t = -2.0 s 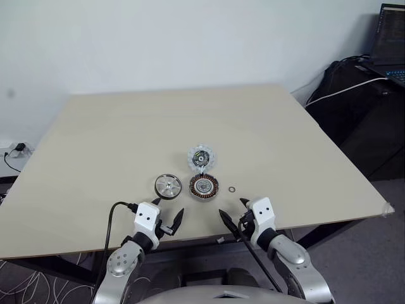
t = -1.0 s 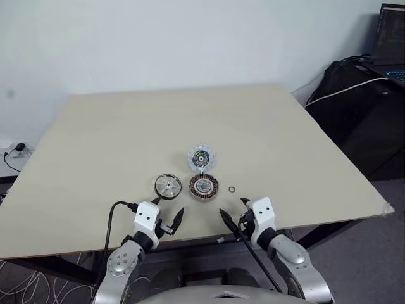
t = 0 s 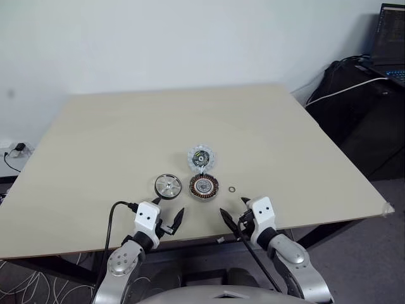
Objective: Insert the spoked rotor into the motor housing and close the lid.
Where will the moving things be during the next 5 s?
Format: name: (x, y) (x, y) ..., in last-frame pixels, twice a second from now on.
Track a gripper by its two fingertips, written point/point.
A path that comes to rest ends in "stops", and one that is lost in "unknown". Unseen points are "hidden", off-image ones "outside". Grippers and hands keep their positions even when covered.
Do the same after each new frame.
right gripper: (220, 208)/(241, 197) (220, 208)/(241, 197) (220, 208)/(241, 197) (220, 207)/(241, 196) (220, 207)/(241, 196) (220, 207)/(240, 196) (220, 207)/(240, 196) (219, 206)/(240, 196) (220, 193)/(242, 186) (222, 188)/(239, 183) (222, 189)/(235, 185)

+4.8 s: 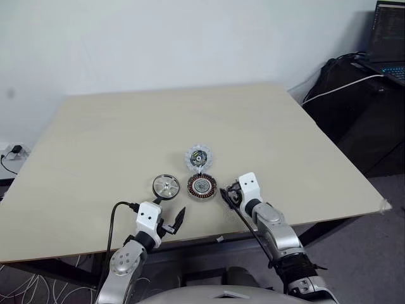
small metal washer: (230, 189) (228, 189) (208, 184) (200, 184) (198, 184) hidden hidden hidden hidden (197, 184) hidden
right gripper: (220, 188)/(237, 183) (225, 189)/(232, 187) (206, 184)/(211, 182) (198, 184)/(202, 182) (196, 185)/(200, 183) (194, 183)/(199, 181) (193, 182)/(197, 179) (192, 180)/(196, 178) (192, 178)/(196, 176) (192, 176)/(197, 174) (193, 181)/(198, 179)

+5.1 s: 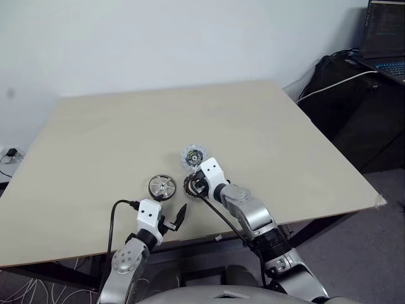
left gripper: (163, 195)/(187, 203) (163, 195)/(187, 203) (163, 195)/(187, 203) (163, 195)/(187, 203) (163, 195)/(187, 203) (160, 195)/(184, 202) (155, 196)/(179, 200) (155, 196)/(179, 201) (157, 197)/(181, 202) (156, 198)/(180, 203) (149, 199)/(172, 201)
right gripper: (194, 182)/(198, 181) (197, 183)/(201, 181) (196, 182)/(200, 180) (196, 182)/(199, 179) (196, 185)/(200, 183) (198, 182)/(202, 180) (197, 181)/(201, 178) (196, 183)/(200, 180) (195, 176)/(199, 174) (199, 182)/(203, 180) (206, 179)/(209, 177)

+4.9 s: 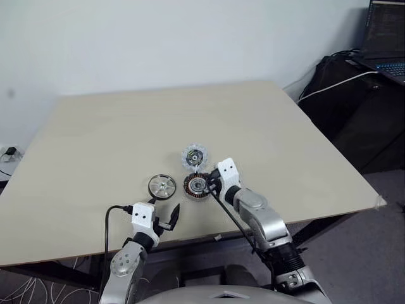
silver spoked rotor: (162, 187) (163, 186) (163, 186) (163, 184) (177, 173) (192, 174) (199, 179) (204, 181) (202, 184) stops
left gripper: (156, 198)/(180, 203) (121, 200)/(141, 191) (145, 193)/(163, 185) (153, 193)/(160, 189) (170, 183)/(173, 181) (185, 182)/(188, 180) (192, 187)/(195, 185) (196, 189)/(199, 187) (197, 179)/(204, 179) (170, 184)/(186, 179) (170, 187)/(181, 184)
right gripper: (205, 178)/(208, 176) (211, 182)/(213, 180) (212, 186)/(214, 184) (213, 186)/(215, 184) (218, 194)/(220, 192) (220, 200)/(222, 198) (220, 201)/(222, 200) (220, 201)/(221, 199) (220, 201)/(222, 199) (217, 190)/(219, 188) (209, 186)/(211, 184)

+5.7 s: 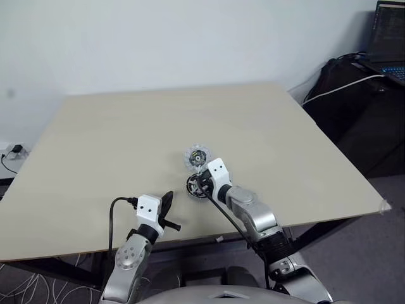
right gripper: (197, 180)/(200, 177) (198, 175)/(201, 173) (199, 178)/(202, 175) (196, 175)/(199, 172) (196, 182)/(199, 179) (209, 183)/(211, 181) (204, 184)/(206, 181) (206, 184)/(208, 181) (207, 185)/(209, 182) (207, 184)/(209, 181) (196, 177)/(203, 167)

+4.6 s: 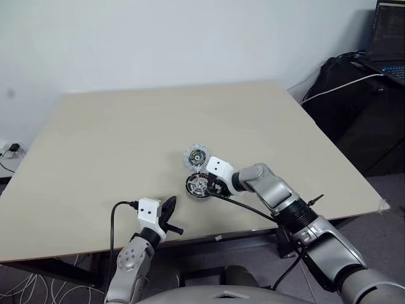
round lid with circuit board: (197, 158) (198, 157) (198, 157) (198, 157) (199, 158) (199, 157) (200, 156) (200, 156) (200, 156) (215, 157) (219, 160)
right gripper: (207, 184)/(209, 181) (194, 175)/(202, 164) (189, 174)/(197, 168) (202, 175)/(207, 170) (209, 177)/(216, 171) (211, 216)/(220, 195) (216, 203)/(221, 176) (211, 197)/(216, 173) (211, 197)/(215, 173) stops

